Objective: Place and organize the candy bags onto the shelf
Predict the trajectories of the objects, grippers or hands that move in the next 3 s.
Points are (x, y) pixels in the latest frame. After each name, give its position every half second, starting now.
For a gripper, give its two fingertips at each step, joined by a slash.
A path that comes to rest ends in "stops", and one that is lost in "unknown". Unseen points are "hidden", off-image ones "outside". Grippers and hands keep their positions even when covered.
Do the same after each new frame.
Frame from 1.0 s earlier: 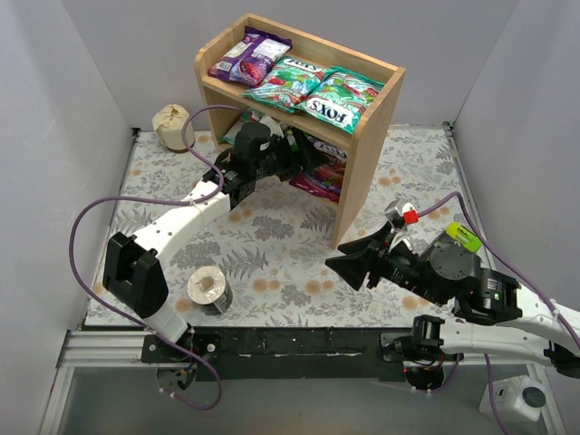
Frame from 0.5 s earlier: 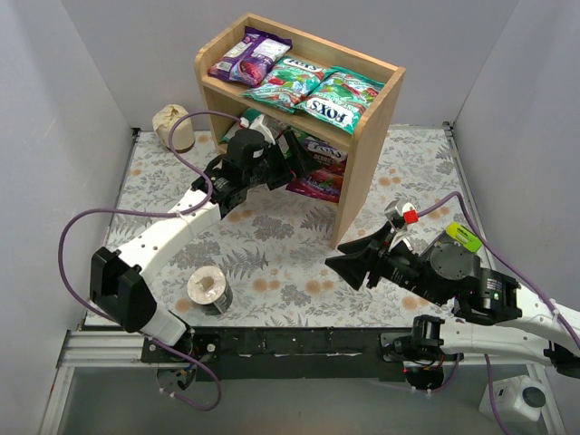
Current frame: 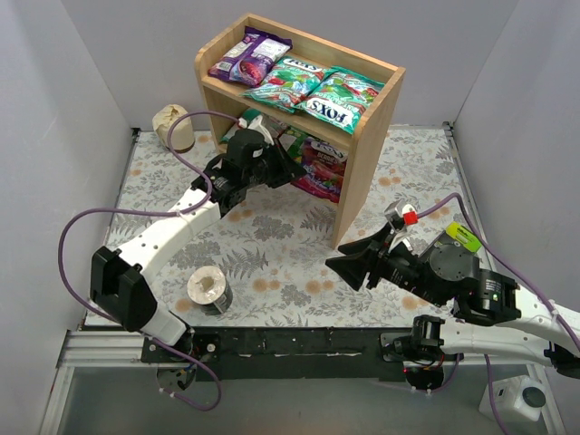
robot's left gripper: (306, 172)/(306, 172) (306, 173)/(320, 169) (294, 176)/(318, 170) (285, 178)/(297, 174) (239, 198)/(269, 192) (205, 219)/(238, 212) (203, 217)/(237, 210)
robot's right gripper: (326, 260)/(337, 247) (327, 260)/(338, 247) (327, 260)/(338, 248) (327, 258)/(339, 246) (343, 251)/(370, 243) (390, 255)/(422, 260) (395, 255)/(427, 261)

